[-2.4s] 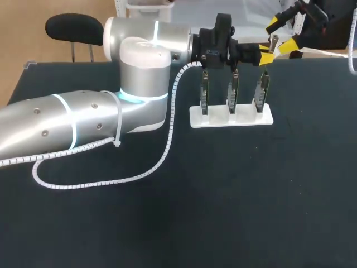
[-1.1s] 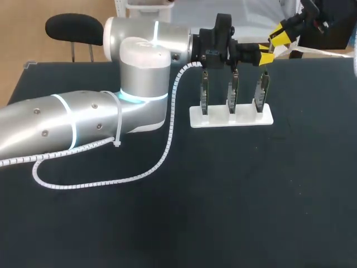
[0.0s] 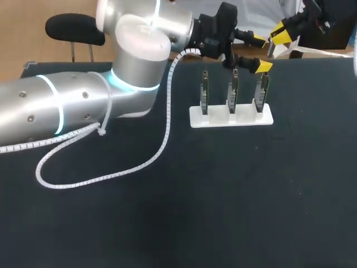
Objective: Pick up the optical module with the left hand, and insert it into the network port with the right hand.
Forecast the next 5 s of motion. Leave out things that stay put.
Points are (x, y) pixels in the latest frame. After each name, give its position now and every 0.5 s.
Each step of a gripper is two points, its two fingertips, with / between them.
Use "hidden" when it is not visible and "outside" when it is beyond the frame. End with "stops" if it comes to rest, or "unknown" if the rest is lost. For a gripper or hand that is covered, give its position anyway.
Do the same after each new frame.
small silver optical module: (272, 47) (273, 48) (274, 49) (274, 49) (274, 50) (272, 56) (269, 60) (267, 63) stops
robot's left gripper: (264, 45)/(269, 66) (258, 52)/(264, 73) (253, 60)/(261, 79) (254, 59)/(262, 78) stops
robot's right gripper: (273, 41)/(271, 37) (273, 41)/(272, 38) (274, 41)/(273, 38) (275, 41)/(273, 38) (274, 41)/(273, 38) (272, 48)/(270, 45) (269, 54)/(267, 51) (266, 56)/(265, 53) stops

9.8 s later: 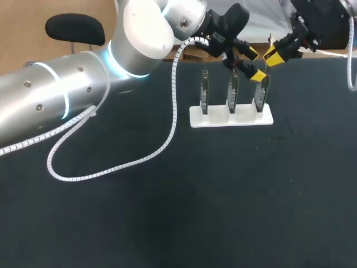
small silver optical module: (267, 68) (266, 70) (266, 70) (266, 70) (266, 70) (266, 70) (266, 71) (266, 71) (265, 72) (265, 73) (265, 75)
robot's right gripper: (267, 63)/(266, 60) (272, 65)/(266, 52) (282, 63)/(274, 44) (282, 55)/(278, 45) (269, 53)/(269, 53) (266, 58)/(266, 58) (263, 63)/(263, 63) (263, 59)/(263, 59) (263, 63)/(263, 63) (263, 65)/(263, 65) (262, 67)/(262, 67)

